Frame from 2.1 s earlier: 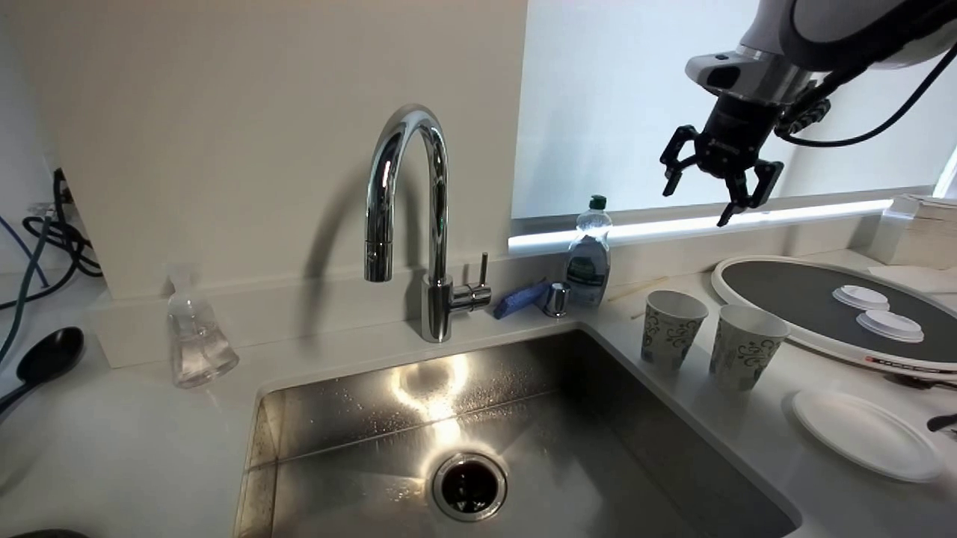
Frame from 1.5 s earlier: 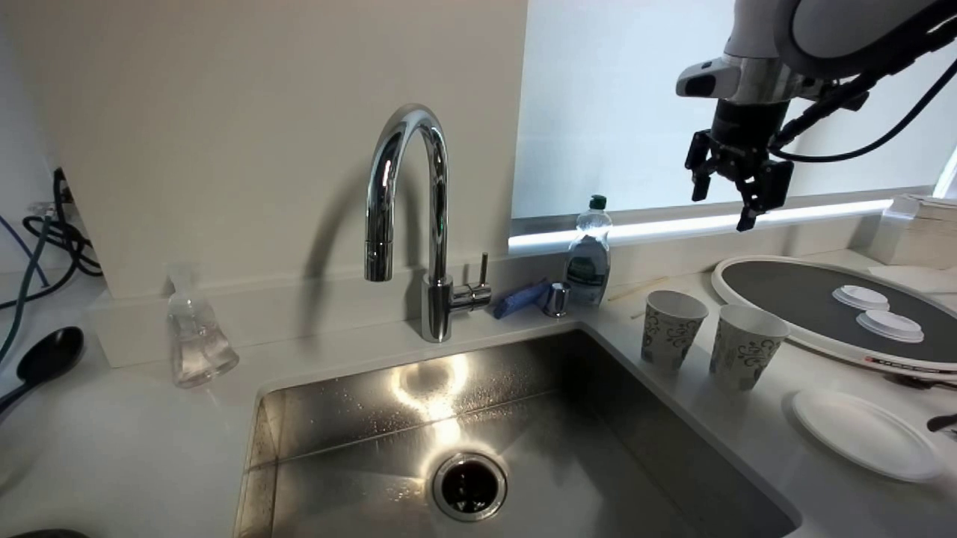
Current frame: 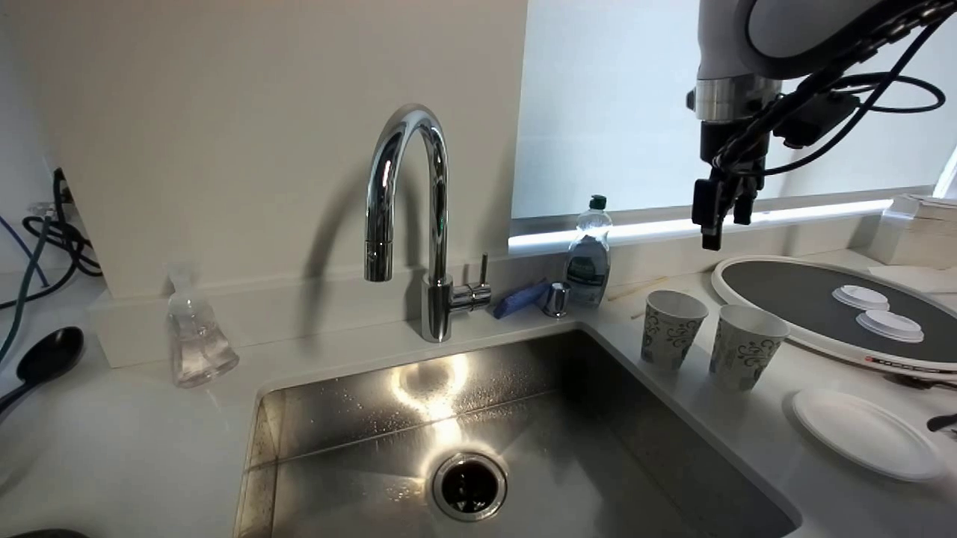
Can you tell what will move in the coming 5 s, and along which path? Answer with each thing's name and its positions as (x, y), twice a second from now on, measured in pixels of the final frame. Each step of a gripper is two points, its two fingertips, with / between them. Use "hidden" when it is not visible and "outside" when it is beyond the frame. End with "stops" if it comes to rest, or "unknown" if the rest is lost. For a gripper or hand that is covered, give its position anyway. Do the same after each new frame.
gripper: (742, 223)/(714, 248) (750, 225)/(707, 246) (760, 234)/(705, 252) (753, 255)/(692, 266) (755, 256)/(692, 267) (763, 262)/(695, 266) (763, 275)/(694, 272) (748, 292)/(682, 284) (748, 310)/(682, 299) (751, 318)/(685, 307) (735, 325)/(687, 314)

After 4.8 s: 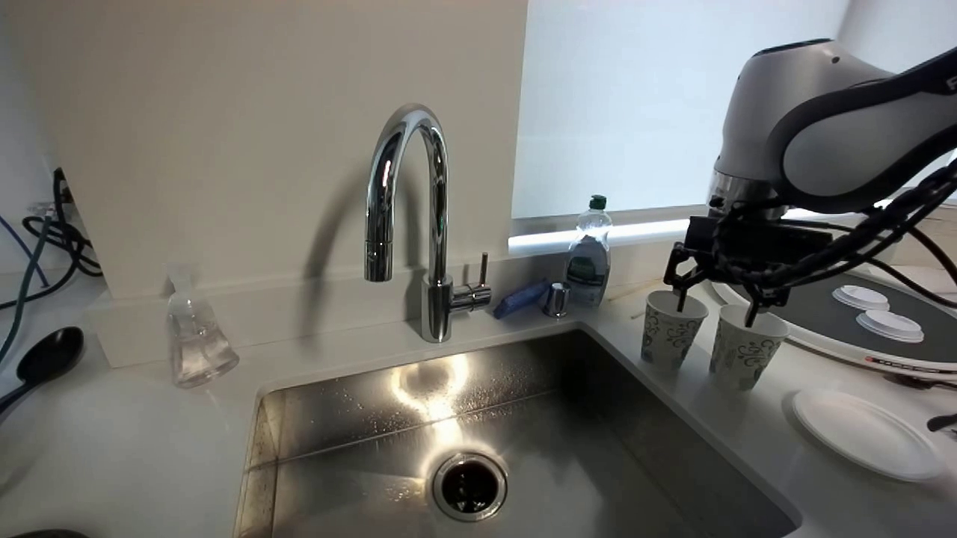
patterned paper cup: (671, 329) (676, 330) (681, 331) (687, 321) (708, 288) (731, 269) (744, 266) (754, 265) (763, 267) (766, 272) (769, 276)
patterned paper cup: (745, 347) (741, 347) (738, 347) (741, 335) (761, 301) (783, 283) (794, 279) (802, 276) (812, 278) (816, 283) (818, 287)
gripper: (746, 322)/(683, 309) (723, 327)/(697, 321) (713, 321)/(710, 320) (716, 314)/(712, 313) (738, 274)/(735, 273) (764, 258)/(761, 257) (774, 256)/(771, 255) (785, 252)/(782, 252) (793, 256)/(790, 255) (797, 261)/(794, 260) (797, 264)/(794, 264)

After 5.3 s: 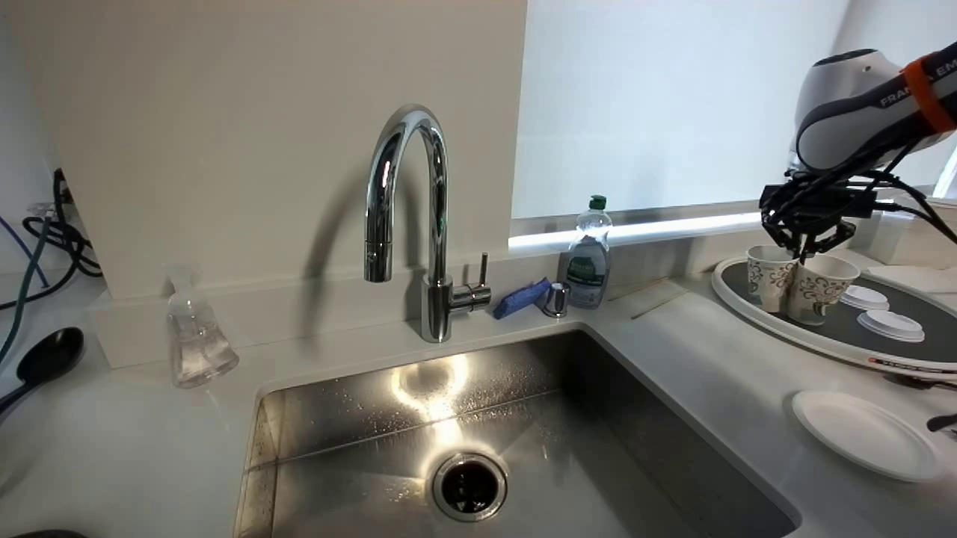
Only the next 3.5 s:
gripper: (801, 266)/(798, 265) (824, 274)/(792, 269) (840, 272)/(781, 264) (839, 268)/(780, 260) (845, 270)/(784, 264) (845, 261)/(784, 256) (848, 237)/(787, 231) (848, 212)/(786, 206)

